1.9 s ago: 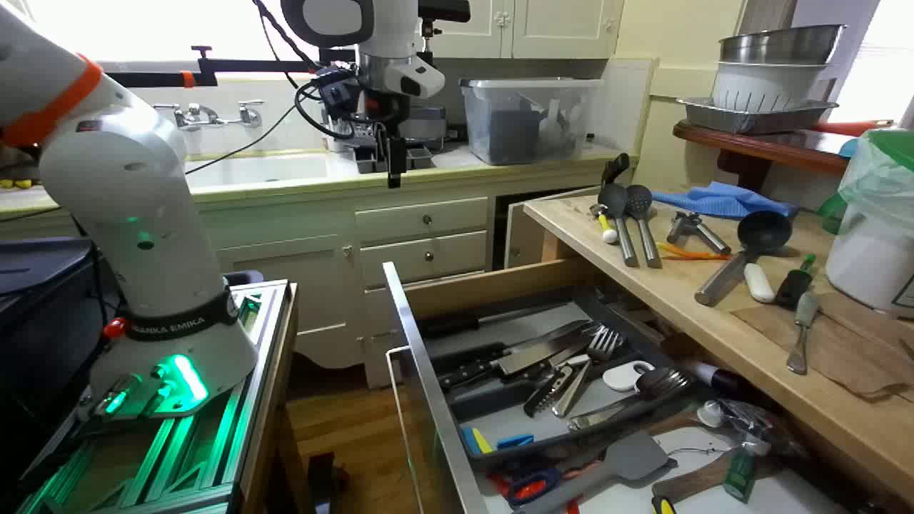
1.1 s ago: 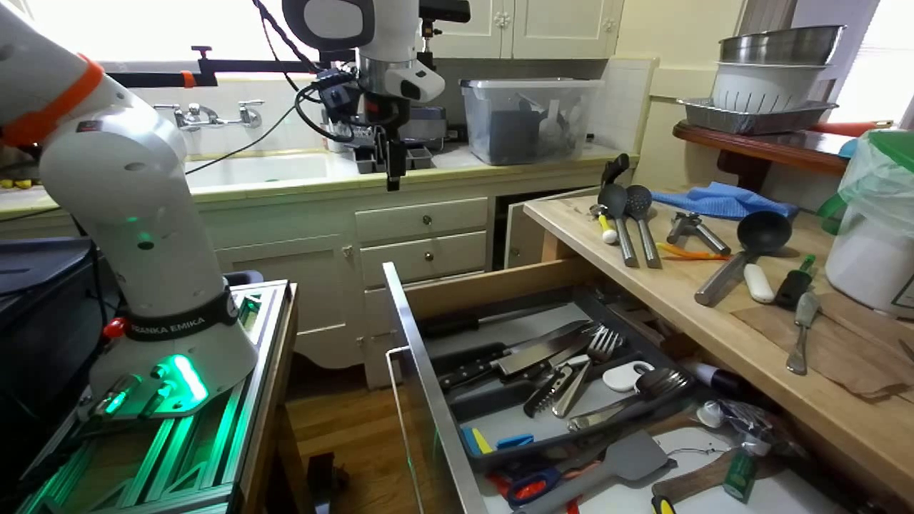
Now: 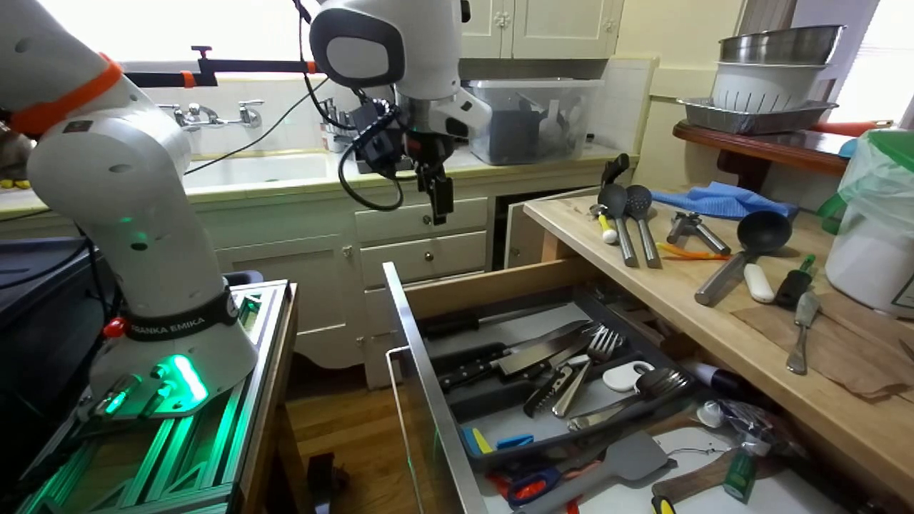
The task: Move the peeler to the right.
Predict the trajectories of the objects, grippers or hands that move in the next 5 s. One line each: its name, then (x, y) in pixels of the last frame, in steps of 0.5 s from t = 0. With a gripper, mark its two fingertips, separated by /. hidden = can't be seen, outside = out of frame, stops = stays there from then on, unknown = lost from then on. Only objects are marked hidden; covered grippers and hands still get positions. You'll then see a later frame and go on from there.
gripper: (439, 223)/(424, 193) (487, 247)/(457, 216) (495, 257)/(465, 225) (521, 277)/(488, 246) (544, 318)/(510, 287) (565, 353)/(528, 322) (568, 374)/(537, 350) (569, 384)/(545, 368) (564, 381)/(547, 369) stops

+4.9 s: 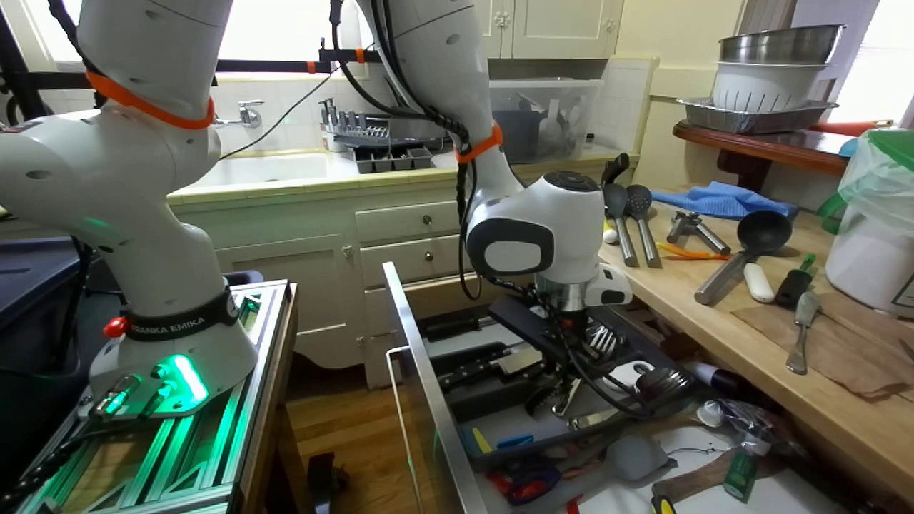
black peeler: (547, 390) (547, 390) (549, 390) (555, 390) (564, 391) (582, 406) (605, 425) (639, 445) (667, 479) (680, 478) (684, 479)
gripper: (567, 384)/(552, 373) (567, 388)/(551, 378) (566, 388)/(557, 382) (560, 385)/(555, 380) (575, 366)/(570, 360) (615, 419)/(609, 411) (628, 424)/(621, 417) (672, 437)/(665, 430) (689, 477)/(682, 470) (701, 474)/(693, 467) (724, 512)/(687, 477)

